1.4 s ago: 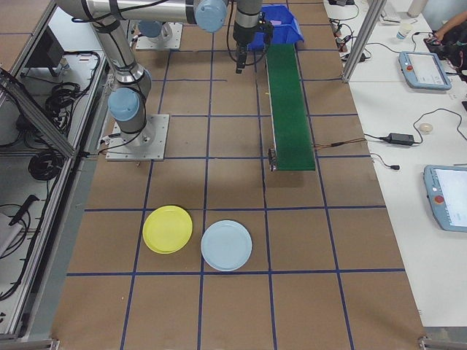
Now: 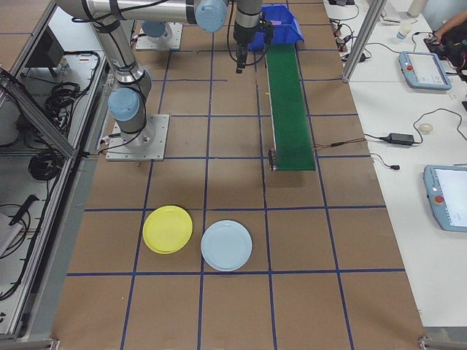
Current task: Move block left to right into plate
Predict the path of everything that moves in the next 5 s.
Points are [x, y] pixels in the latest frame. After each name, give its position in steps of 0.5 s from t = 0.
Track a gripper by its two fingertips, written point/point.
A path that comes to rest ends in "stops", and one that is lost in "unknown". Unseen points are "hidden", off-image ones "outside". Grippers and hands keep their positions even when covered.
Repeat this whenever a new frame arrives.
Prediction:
yellow block: hidden hidden hidden hidden [269, 9] [273, 19] [278, 30] [278, 41] [277, 52] [277, 58] [278, 62]
left gripper: [239, 73]/[240, 69] [239, 73]/[240, 69] [239, 73]/[240, 69] [239, 73]/[240, 69] [239, 74]/[240, 70] [239, 74]/[240, 70] [239, 74]/[241, 70] [248, 77]/[249, 73] [257, 80]/[259, 76] [268, 84]/[269, 79] [280, 88]/[280, 82]
right gripper: outside outside [278, 7]/[278, 3] [275, 8]/[275, 3] [268, 10]/[269, 4] [271, 20]/[272, 14] [276, 32]/[277, 25] [280, 31]/[281, 24] [284, 30]/[284, 23] [283, 27]/[284, 21] [281, 24]/[281, 18]

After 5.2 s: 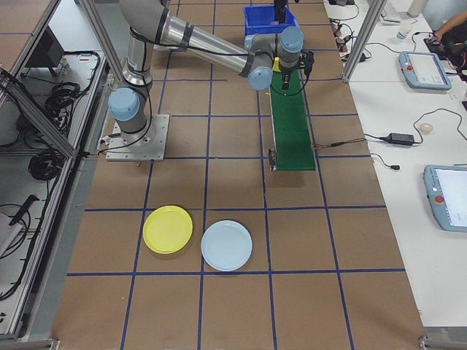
yellow block: [278, 64] [279, 68] [280, 72] [281, 77] [281, 81] [282, 85] [283, 88] [284, 90] [285, 92] [250, 136] [216, 181]
purple block: hidden hidden [280, 18] [277, 19] [277, 28] [277, 41] [277, 47] hidden hidden hidden hidden
left gripper: [285, 90]/[285, 84] [284, 91]/[285, 85] [283, 92]/[284, 86] [282, 89]/[284, 82] [282, 90]/[284, 82] [282, 93]/[284, 84] [283, 95]/[284, 86] [285, 97]/[285, 87] [287, 98]/[285, 88] [251, 143]/[251, 133] [216, 188]/[216, 178]
right gripper: [279, 23]/[280, 17] [280, 21]/[280, 15] [280, 20]/[280, 14] [276, 21]/[277, 14] [275, 28]/[276, 22] [275, 38]/[276, 32] [275, 44]/[276, 37] outside outside outside outside

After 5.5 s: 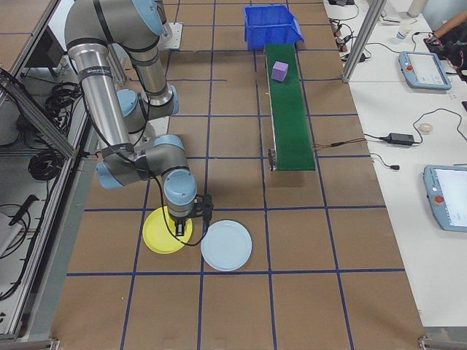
purple block: [279, 71] [280, 76] [281, 81] [282, 85] [283, 90] [284, 95] [285, 101] [286, 104] [287, 108] [281, 126] [266, 162]
left gripper: [180, 235]/[180, 225] [178, 239]/[178, 225] [179, 239]/[179, 223] [230, 191]/[228, 179] [274, 146]/[272, 138] [274, 128]/[274, 120] [275, 111]/[276, 102] [278, 112]/[280, 103] [282, 115]/[284, 105] [279, 133]/[280, 123] [267, 169]/[265, 160]

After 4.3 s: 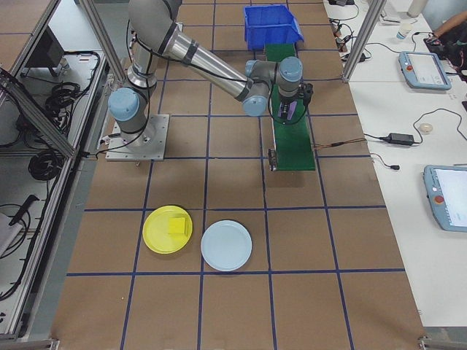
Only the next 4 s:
purple block: [287, 109] [273, 146] [258, 182] [245, 215] [238, 233] [236, 234] stops
left gripper: [284, 117]/[287, 106] [272, 153]/[272, 143] [261, 190]/[257, 180] [250, 222]/[244, 212] [246, 231]/[239, 222] [259, 177]/[254, 169] [273, 123]/[270, 116] [267, 91]/[266, 84] [252, 69]/[251, 63]

